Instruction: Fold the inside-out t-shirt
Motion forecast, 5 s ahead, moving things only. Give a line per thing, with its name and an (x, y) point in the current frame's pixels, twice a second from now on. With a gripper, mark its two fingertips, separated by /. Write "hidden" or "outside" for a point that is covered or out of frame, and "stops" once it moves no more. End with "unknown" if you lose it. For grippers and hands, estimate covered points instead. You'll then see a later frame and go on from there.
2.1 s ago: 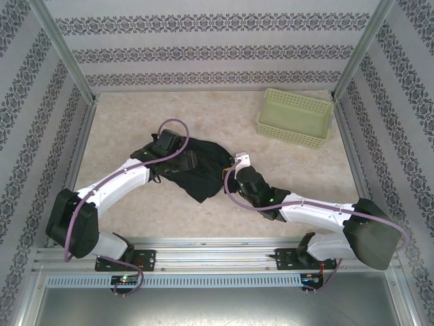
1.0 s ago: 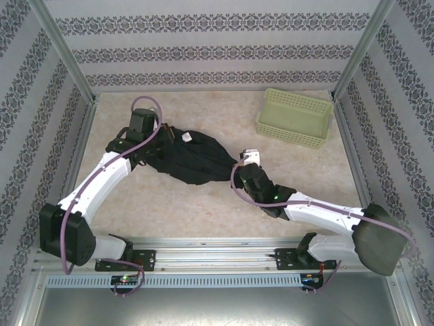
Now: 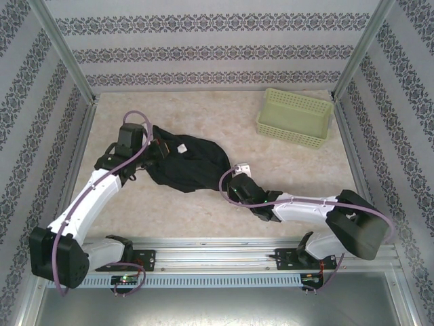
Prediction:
black t-shirt: (189, 162) (193, 167) (193, 168) (198, 148) (210, 168) (198, 160) (208, 177) (208, 177) (207, 177) (205, 178) (203, 178)
robot's left gripper: (166, 149)/(166, 149) (172, 168)/(172, 168) (167, 169)/(167, 169) (161, 122)/(161, 122) (175, 173)/(175, 173) (166, 146)/(167, 145) (171, 178)/(183, 177) (177, 182)/(182, 182) (173, 188)/(173, 188) (165, 186)/(165, 186) (155, 179)/(155, 179)
robot's right gripper: (231, 184)/(233, 184) (201, 159)/(215, 155) (199, 165)/(199, 165) (233, 120)/(233, 120) (230, 179)/(230, 179) (231, 155)/(231, 155) (230, 188)/(231, 188) (224, 190)/(227, 190) (215, 184)/(225, 181) (211, 193)/(222, 189) (207, 188)/(224, 183)

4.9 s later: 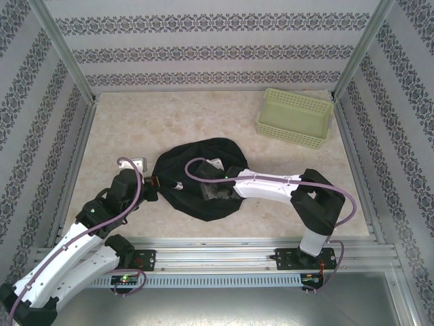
black t-shirt: (203, 178) (203, 178) (203, 178) (199, 159) (197, 149) (180, 140) (144, 137) (164, 178) (170, 189) (174, 189) (179, 189)
robot's left gripper: (155, 179)/(155, 179) (159, 179)/(159, 179) (159, 179)/(159, 179) (158, 159)/(158, 159) (147, 114)/(147, 114) (141, 107)/(141, 107) (98, 70)/(98, 70) (199, 128)/(199, 128) (223, 159)/(223, 159) (198, 163)/(212, 165) (173, 181)/(188, 182)
robot's right gripper: (208, 190)/(225, 185) (197, 187)/(210, 183) (207, 190)/(210, 189) (220, 163)/(220, 163) (241, 118)/(241, 118) (237, 109)/(238, 109) (207, 81)/(207, 81) (247, 134)/(247, 134) (242, 166)/(255, 167) (230, 176)/(246, 175) (206, 191)/(221, 185)

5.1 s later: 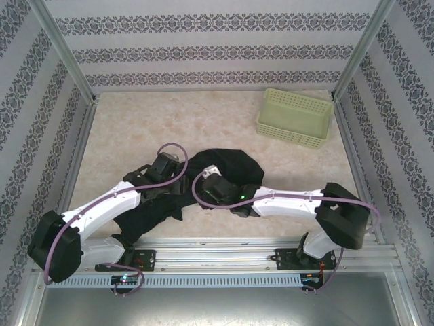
black t-shirt: (180, 189) (180, 189) (180, 188) (182, 186) (190, 183) (192, 183) (195, 183) stops
robot's left gripper: (169, 182)/(183, 182) (164, 183)/(175, 181) (162, 184)/(174, 182) (157, 177)/(168, 174) (177, 171)/(190, 173) (192, 179)/(204, 181) (190, 174)/(190, 174) (197, 181)/(197, 181) (193, 177)/(193, 177) stops
robot's right gripper: (201, 194)/(215, 188) (202, 175)/(213, 169) (208, 169)/(209, 169) (214, 167)/(215, 167) (217, 168)/(217, 168) (214, 169)/(214, 169) (228, 162)/(229, 162) (235, 163)/(235, 163) (234, 164)/(242, 162) (217, 180)/(225, 175) (215, 168)/(225, 162)

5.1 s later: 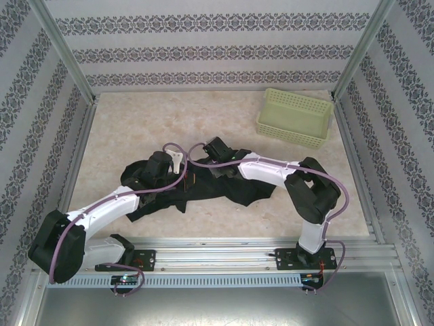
robot's left gripper: (194, 177)/(194, 177) (195, 175)/(195, 175) (187, 177)/(187, 177) (173, 173)/(173, 173) (176, 174)/(176, 174) (178, 174)/(178, 174) (178, 174)/(178, 174) (187, 169)/(191, 169) (202, 177)/(208, 179) (206, 174)/(206, 174) (209, 176)/(209, 176)
robot's right gripper: (214, 166)/(224, 160) (216, 160)/(219, 158) (222, 161)/(222, 161) (230, 162)/(230, 162) (211, 185)/(218, 181) (207, 177)/(213, 173) (214, 165)/(214, 165) (226, 167)/(226, 167) (222, 166)/(223, 166) (232, 169)/(232, 169) (235, 166)/(240, 165)

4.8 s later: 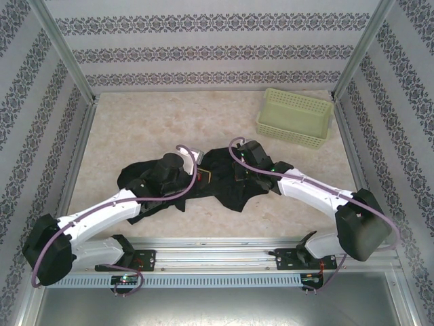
robot's left gripper: (210, 174)/(210, 174) (208, 171)/(208, 171) (208, 171)/(208, 171) (204, 170)/(206, 171) (136, 178)/(155, 172) (136, 209)/(149, 201) (143, 208)/(147, 205) (146, 187)/(148, 185) (141, 197)/(150, 192) (140, 204)/(151, 196) (142, 205)/(146, 203)
robot's right gripper: (237, 166)/(237, 166) (228, 174)/(238, 171) (213, 180)/(223, 174) (218, 172)/(218, 172) (252, 160)/(252, 160) (256, 162)/(256, 162) stops

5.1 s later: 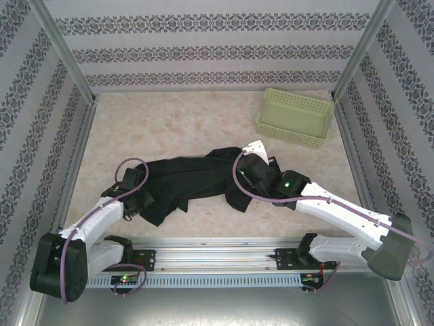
black t-shirt: (201, 181) (201, 181) (201, 180) (196, 158) (191, 131) (187, 108) (187, 99) (187, 90) (193, 109) (199, 127) (204, 143)
robot's left gripper: (145, 202)/(146, 201) (148, 190)/(151, 189) (150, 189)/(150, 189) (117, 122)/(117, 122) (125, 107)/(125, 107) (50, 79)/(50, 79) (103, 83)/(103, 83) (82, 50)/(82, 50) (118, 150)/(125, 143) (135, 166)/(147, 156) (178, 174)/(196, 174)
robot's right gripper: (258, 162)/(258, 162) (258, 163)/(258, 162) (258, 162)/(258, 162) (268, 135)/(268, 135) (254, 122)/(254, 122) (279, 78)/(279, 78) (264, 80)/(264, 80) (256, 47)/(256, 47) (231, 139)/(231, 139) (206, 166)/(206, 166) (230, 184)/(243, 180)

